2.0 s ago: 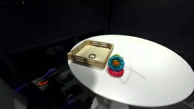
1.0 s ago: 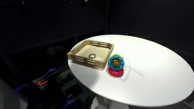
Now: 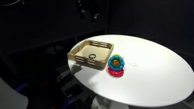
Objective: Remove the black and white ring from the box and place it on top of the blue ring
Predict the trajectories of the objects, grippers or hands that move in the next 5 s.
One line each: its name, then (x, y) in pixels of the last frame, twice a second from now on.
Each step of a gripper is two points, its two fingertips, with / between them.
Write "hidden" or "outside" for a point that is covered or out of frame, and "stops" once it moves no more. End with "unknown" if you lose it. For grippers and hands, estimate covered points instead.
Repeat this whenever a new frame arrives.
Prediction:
gripper: (93, 23)/(84, 21) (96, 34)/(87, 31) (96, 35)/(86, 32) (94, 43)/(85, 40) (95, 50)/(87, 47) (97, 53)/(88, 50) (97, 55)/(89, 51) (97, 57)/(89, 53) (97, 58)/(89, 54) (96, 58)/(89, 55) (95, 58)/(90, 55)

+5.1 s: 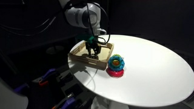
black and white ring: (93, 56) (95, 53) (100, 50) (107, 50) (114, 52) (115, 54) (114, 54) (111, 54) (117, 54) (121, 55) (122, 55)
gripper: (95, 58)/(90, 55) (97, 56)/(91, 53) (103, 51)/(97, 49) (112, 51)/(106, 48) (116, 55)/(110, 51) (119, 58)/(113, 54) (120, 58)/(112, 53) (118, 56)/(109, 51) (113, 50)/(103, 45) (108, 43)/(97, 38) (106, 33)/(95, 29)

